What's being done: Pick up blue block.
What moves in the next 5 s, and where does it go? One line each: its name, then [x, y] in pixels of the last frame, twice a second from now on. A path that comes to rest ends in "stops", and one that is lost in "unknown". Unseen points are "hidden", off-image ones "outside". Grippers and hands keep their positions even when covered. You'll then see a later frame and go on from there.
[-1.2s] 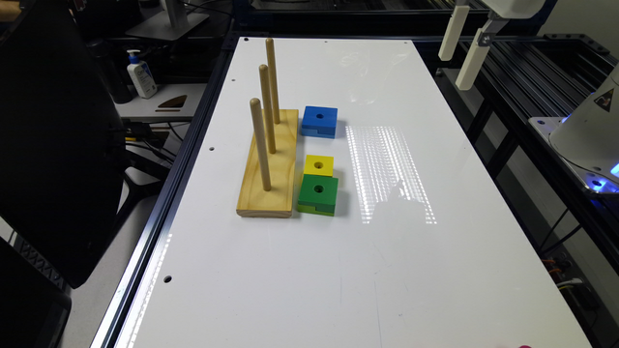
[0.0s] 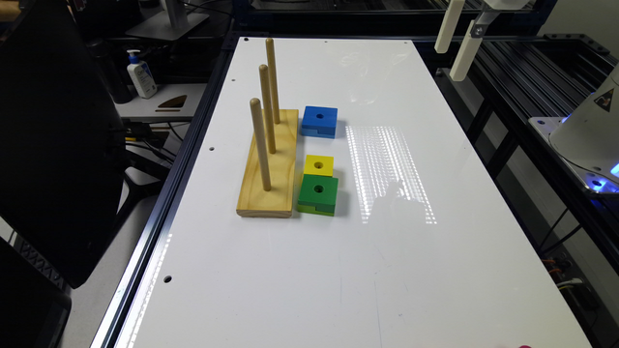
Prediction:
gripper: [447, 60] [441, 55] [425, 55] [403, 54] [387, 52] [374, 44] [353, 45] [351, 44] [346, 43] [341, 46] [335, 64]

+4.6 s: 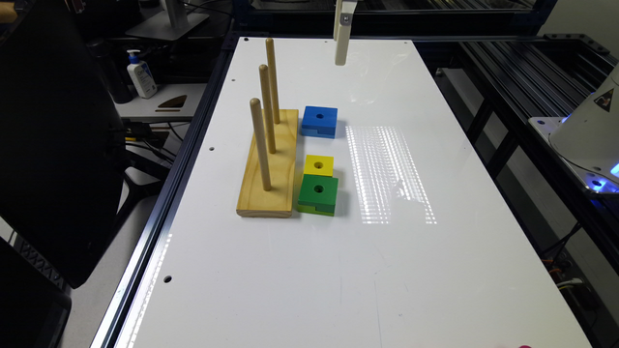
blue block: [319, 122] [319, 122] [319, 122] [319, 122] [319, 122] [319, 122] [319, 122] [321, 120] [321, 120] [321, 107] [321, 95]
gripper: [340, 48] [335, 66] [333, 75] [332, 81] [328, 97] [321, 96] [320, 103] [316, 111] [316, 112] [315, 102] [316, 88]

